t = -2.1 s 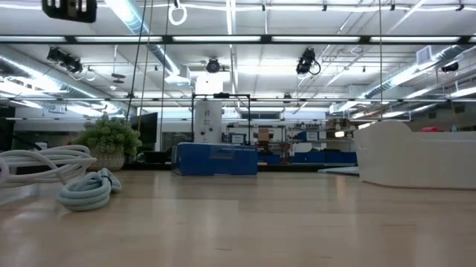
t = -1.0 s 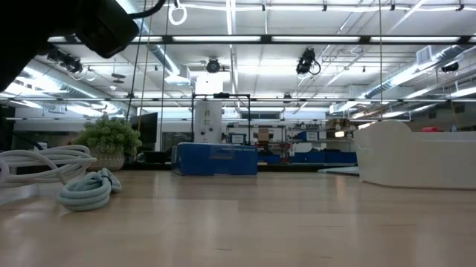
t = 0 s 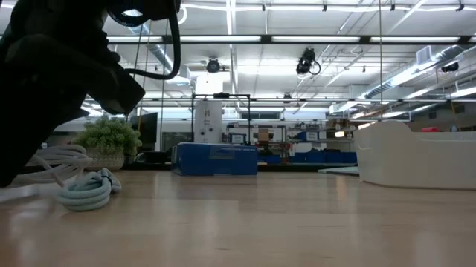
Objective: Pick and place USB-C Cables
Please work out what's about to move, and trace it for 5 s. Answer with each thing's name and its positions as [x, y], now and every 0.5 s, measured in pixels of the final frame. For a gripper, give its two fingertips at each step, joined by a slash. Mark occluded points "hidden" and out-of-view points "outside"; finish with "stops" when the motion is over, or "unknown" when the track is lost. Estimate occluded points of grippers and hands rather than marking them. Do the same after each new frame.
white coiled cable: [40, 167] [40, 171] [59, 125] [152, 9] hidden hidden hidden hidden hidden hidden hidden
robot's left gripper: outside outside [49, 125]/[49, 125] [167, 16]/[169, 14] outside outside outside outside outside outside outside

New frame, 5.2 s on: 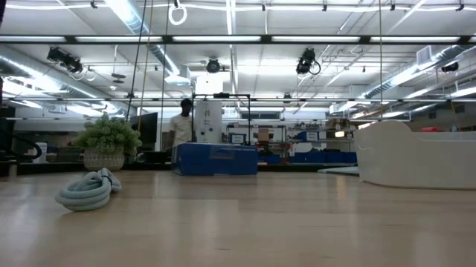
white coiled cable: hidden hidden hidden hidden hidden [381, 4] [403, 46] [425, 87] [435, 110] [441, 128] [445, 135]
robot's right gripper: outside outside outside outside outside outside [361, 36]/[360, 38] [413, 103]/[411, 103] [423, 132]/[421, 132] [424, 164]/[422, 163] [423, 168]/[420, 168]

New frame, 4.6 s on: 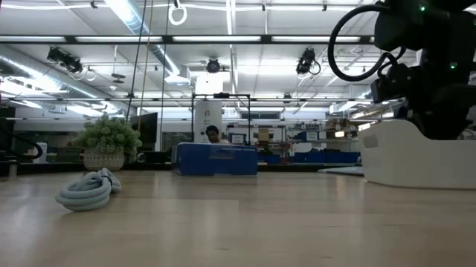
white coiled cable: [442, 132] [446, 136] [451, 137] [455, 136] hidden hidden hidden hidden hidden hidden hidden
light blue coiled cable: [89, 190] [89, 190] [89, 190] [89, 190] [89, 190] [89, 190] [89, 190] [88, 190] [113, 157] [202, 64] hidden
robot's left gripper: outside outside outside [173, 49]/[146, 29] [157, 101]/[113, 86] [142, 135]/[83, 131] [116, 174]/[71, 180] [109, 180]/[92, 183] [109, 159]/[104, 160] [182, 75]/[178, 75] outside
robot's right gripper: [424, 167]/[422, 167] [423, 169]/[419, 168] [429, 155]/[417, 157] [411, 110]/[400, 118] [403, 53]/[392, 68] [395, 38]/[384, 54] [392, 36]/[381, 52] [388, 36]/[378, 52] [385, 33]/[375, 50] [363, 24]/[354, 40] outside

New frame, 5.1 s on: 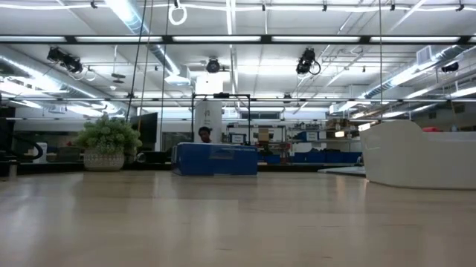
light blue coiled cable: hidden hidden hidden hidden hidden hidden hidden [443, 123] [447, 129] [452, 133] [454, 134]
robot's left gripper: outside outside outside outside outside [246, 16]/[246, 9] [219, 43]/[218, 37] [213, 47]/[212, 42] [213, 47]/[212, 41] [204, 15]/[201, 5] outside
robot's right gripper: outside outside outside outside outside outside [365, 53]/[363, 55] [437, 134]/[435, 134] [453, 166]/[449, 165] [453, 129]/[442, 130] [403, 59]/[394, 67]

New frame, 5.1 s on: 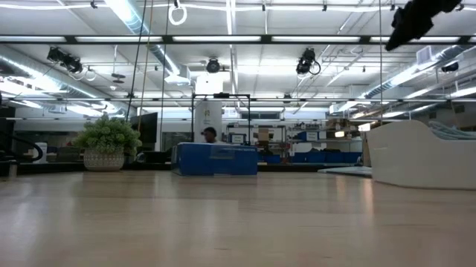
robot's left gripper: outside [149, 10]/outside [139, 28]/[133, 17] [130, 64]/[126, 57] [131, 68]/[129, 62] stops
robot's right gripper: [397, 41]/[389, 52] [386, 16]/[373, 33] [370, 24]/[358, 39] [369, 47]/[358, 62] [374, 55]/[362, 69] [378, 45]/[366, 59] stops

